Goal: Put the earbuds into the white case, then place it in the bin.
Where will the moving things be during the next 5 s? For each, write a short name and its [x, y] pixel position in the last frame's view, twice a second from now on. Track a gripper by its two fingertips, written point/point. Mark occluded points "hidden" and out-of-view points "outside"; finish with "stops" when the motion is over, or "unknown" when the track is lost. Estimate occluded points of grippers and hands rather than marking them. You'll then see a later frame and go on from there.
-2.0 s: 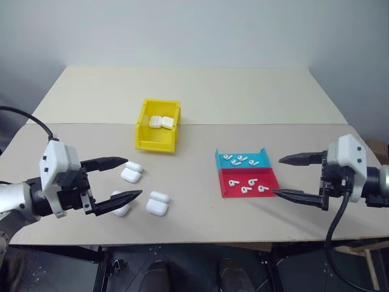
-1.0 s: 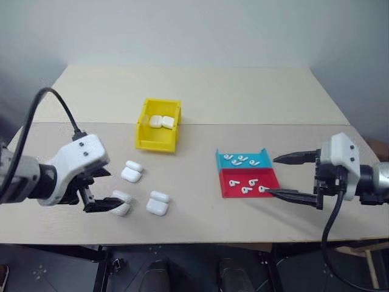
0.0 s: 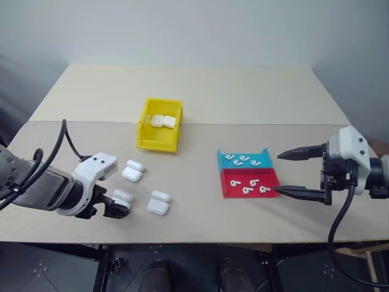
white earbud case: [120, 203] [123, 201] [123, 201] [123, 201] [114, 175] [159, 129] [193, 150] [198, 164] stops
white earbud: [263, 189] [267, 190] [267, 190] [267, 190] [267, 190] [267, 190] [267, 190] [267, 190] [267, 190] [267, 185] [267, 175]
left gripper: [113, 203]/[129, 212] [115, 201]/[136, 210] [115, 200]/[136, 209] [114, 201]/[131, 209] [106, 174]/[126, 185] [153, 125]/[174, 145] [190, 141]/[202, 171] [194, 151]/[206, 186] [196, 154]/[208, 190] stops
right gripper: [277, 157]/[272, 188] [270, 165]/[265, 197] [271, 165]/[264, 198] [269, 167]/[261, 198] [268, 165]/[262, 196] [264, 156]/[258, 186] [267, 170]/[264, 190] [267, 178]/[266, 190] [267, 184]/[265, 193] [266, 182]/[264, 189] [266, 172]/[264, 178]

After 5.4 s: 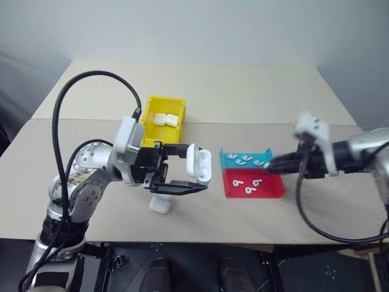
white earbud case: [199, 164] [213, 148] [220, 142] [220, 144] [214, 143] [203, 141] [195, 142] stops
white earbud: [267, 166] [243, 125] [225, 123] [224, 133] [218, 135] [208, 134] [199, 134] [197, 134] stops
white earbud: [258, 164] [258, 164] [256, 162] hidden [255, 162] [255, 162] [255, 162] [251, 161] stops
left gripper: [196, 151]/[208, 187] [210, 138]/[221, 171] [217, 134]/[229, 165] [217, 135]/[229, 167] [210, 133]/[221, 165] [200, 132]/[212, 162] [192, 133]/[205, 162] stops
right gripper: [266, 164]/[264, 169] [240, 122]/[237, 129] [223, 119]/[219, 126] [224, 120]/[216, 137] [248, 105]/[239, 124] [252, 125]/[249, 140] [252, 149]/[254, 160] [251, 155]/[253, 163] [250, 156]/[251, 164] stops

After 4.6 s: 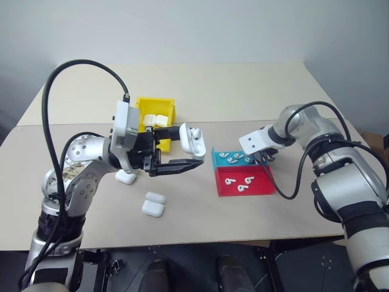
white earbud case: [193, 141] [193, 141] [197, 137] [208, 126] [215, 123] [214, 123] [216, 124] [221, 125] [226, 127] [228, 128] [207, 117]
white earbud: [196, 134] [196, 134] [200, 130] [211, 119] [218, 117] [218, 117] [220, 118] [224, 120] [229, 122] hidden hidden
white earbud: [250, 161] [249, 160] [246, 144] [239, 109] [215, 116] [217, 124] [220, 127] [225, 129] [230, 131] hidden hidden
left gripper: [190, 133]/[204, 162] [190, 133]/[204, 162] [194, 129]/[207, 158] [204, 120]/[217, 146] [213, 116]/[226, 142] [211, 117]/[223, 143] [214, 118]/[225, 144] [218, 120]/[228, 144] [222, 121]/[232, 144] [223, 121]/[233, 144] [202, 111]/[213, 132]
right gripper: [249, 157]/[250, 164] [248, 157]/[249, 163] [246, 141]/[245, 148] [240, 104]/[235, 113] [215, 112]/[210, 120] [218, 115]/[213, 125] [218, 110]/[214, 118] [218, 99]/[216, 105] [218, 89]/[217, 92] [224, 111]/[224, 114] [246, 109]/[245, 111]

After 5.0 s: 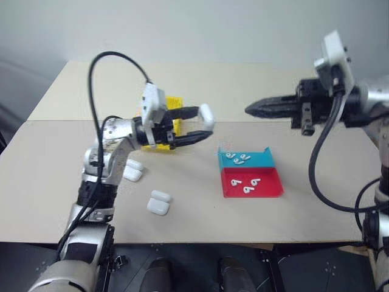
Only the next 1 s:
white earbud case: [207, 117] [160, 106] [159, 134]
left gripper: [202, 111]/[213, 132] [152, 108]/[169, 113] [145, 100]/[170, 106]
right gripper: [246, 109]/[245, 111] [237, 125]/[236, 128] [235, 133]/[235, 136]

